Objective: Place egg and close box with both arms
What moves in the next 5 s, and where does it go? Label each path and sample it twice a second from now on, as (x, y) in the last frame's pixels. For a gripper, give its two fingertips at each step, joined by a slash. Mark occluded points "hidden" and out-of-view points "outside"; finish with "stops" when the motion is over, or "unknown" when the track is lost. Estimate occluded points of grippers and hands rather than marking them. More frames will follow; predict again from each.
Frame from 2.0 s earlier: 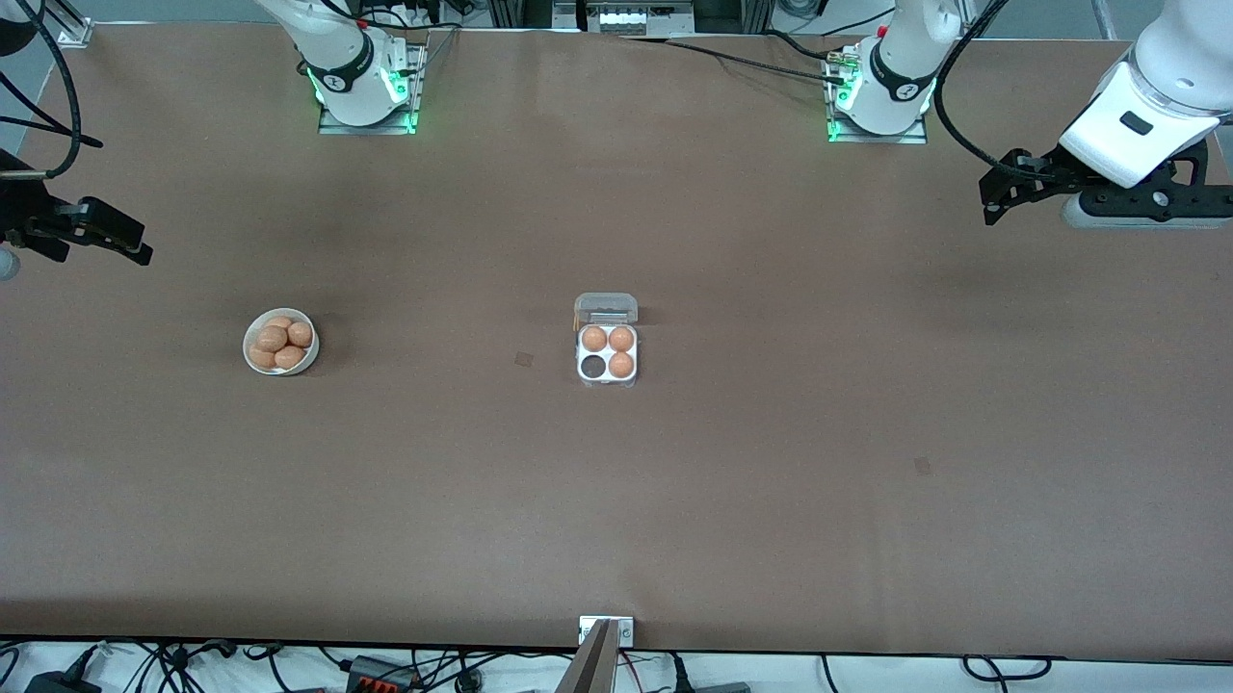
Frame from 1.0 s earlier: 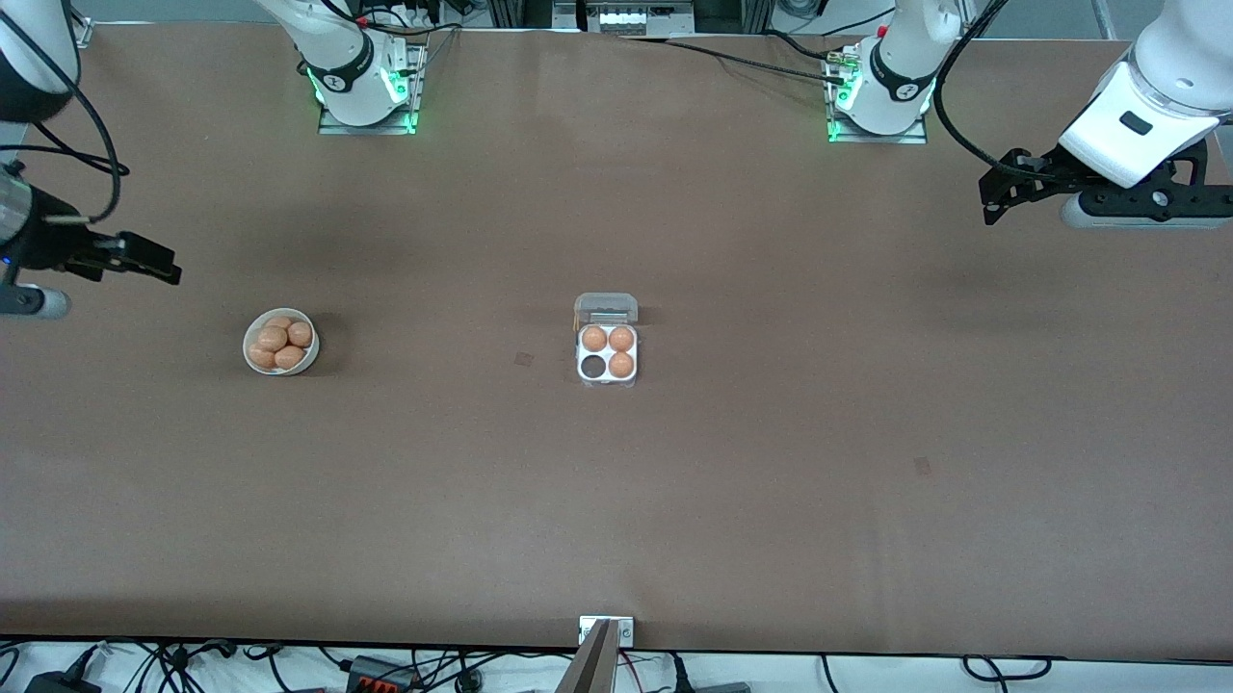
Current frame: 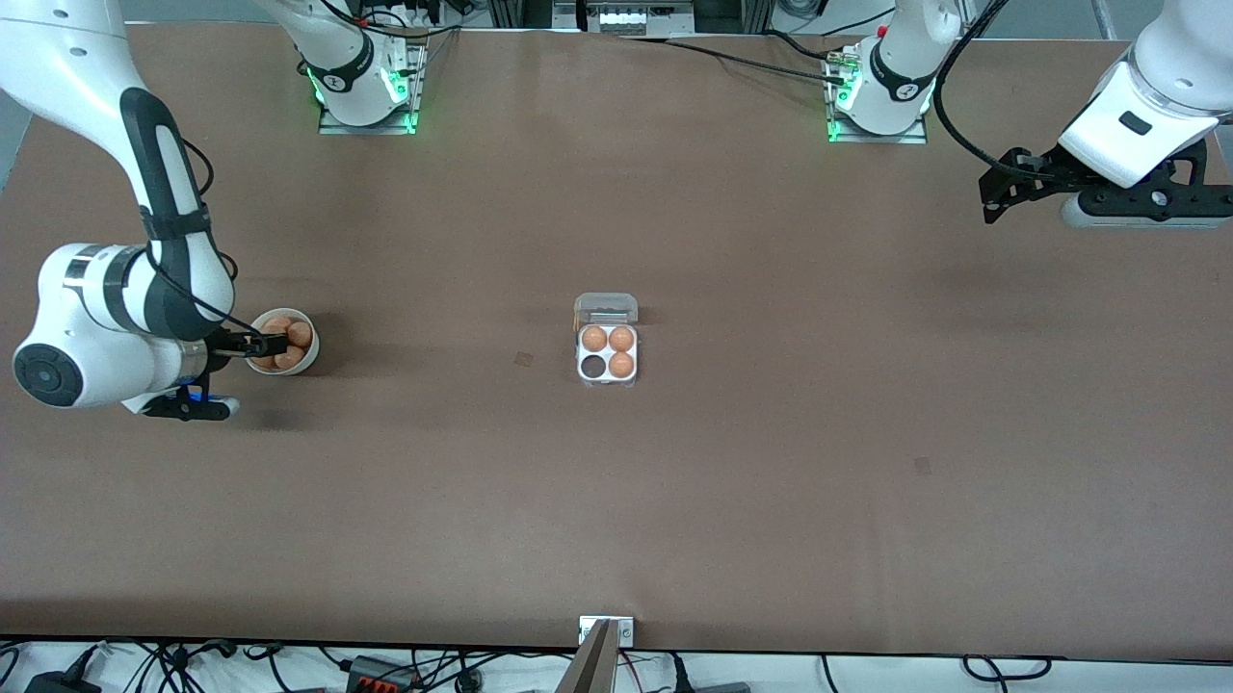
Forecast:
brown egg: (272, 339) (272, 339) (272, 339) (284, 348) (307, 366) (329, 383) (466, 389) (561, 374) (594, 366) stops
robot's right gripper: (228, 335)/(280, 338) (239, 339)/(287, 343) (248, 338)/(286, 341) (256, 338)/(281, 340) (242, 341)/(268, 343) (304, 384)/(331, 379) (445, 395)/(472, 390) (542, 374)/(569, 371) (581, 365)/(606, 362) (578, 362)/(604, 359) (535, 361)/(590, 362)

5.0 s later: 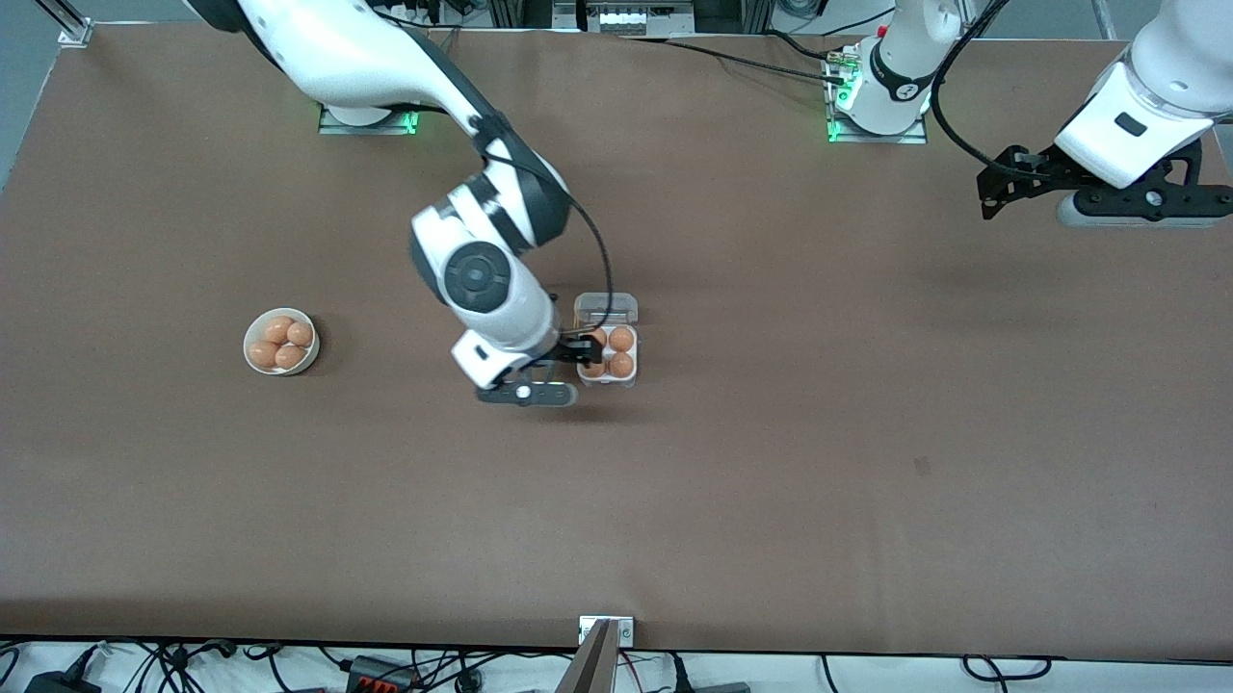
robot's left gripper: (989, 212)/(1072, 213) (977, 211)/(1058, 212) (967, 238)/(1042, 239) (989, 240)/(1008, 240) (947, 231)/(949, 231) (762, 258)/(762, 258) (660, 263)/(661, 263) (624, 271)/(625, 271) (611, 279)/(612, 279) (599, 313)/(600, 313) (596, 339)/(597, 339)
robot's right gripper: (530, 361)/(585, 362) (356, 347)/(423, 357) (172, 354)/(243, 360) (49, 308)/(129, 312) (70, 275)/(146, 279) (79, 260)/(154, 264) (74, 262)/(150, 265) stops

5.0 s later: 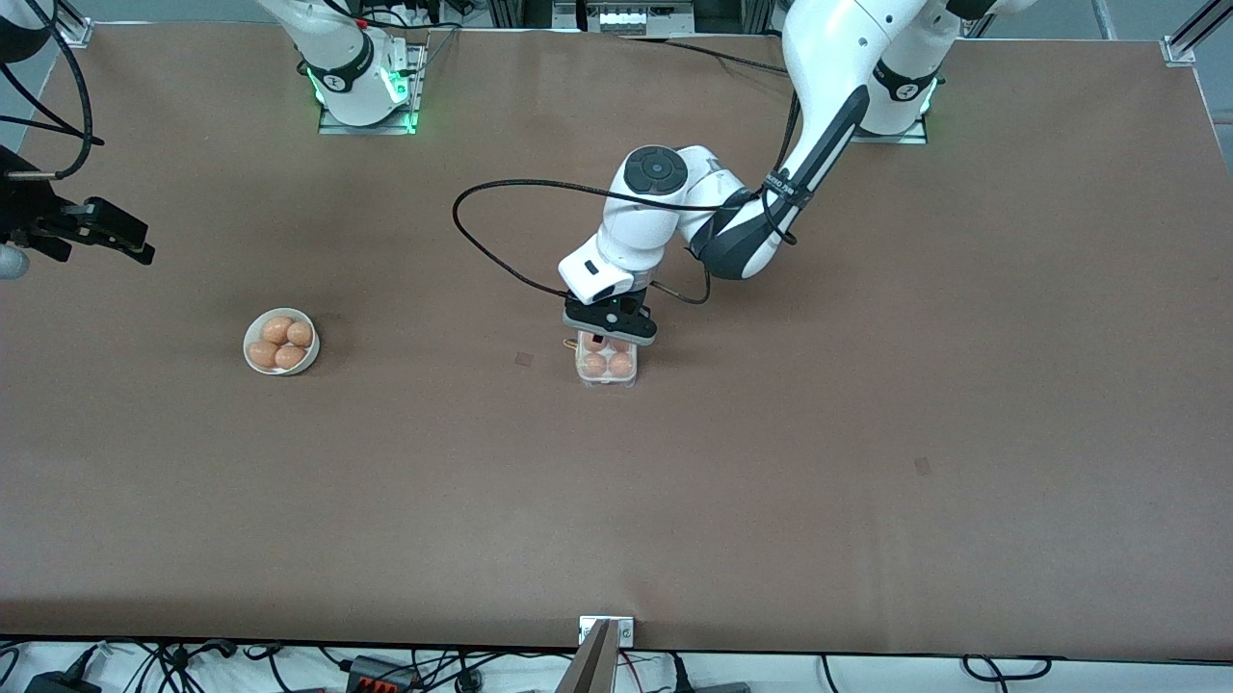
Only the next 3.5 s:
robot's left gripper: (595, 338)/(596, 338) (665, 324)/(666, 324) (806, 331)/(828, 335) (896, 293)/(972, 300) (1012, 267)/(1090, 275) (1033, 230)/(1114, 237) (1017, 227)/(1097, 236) (1018, 245)/(1097, 255)

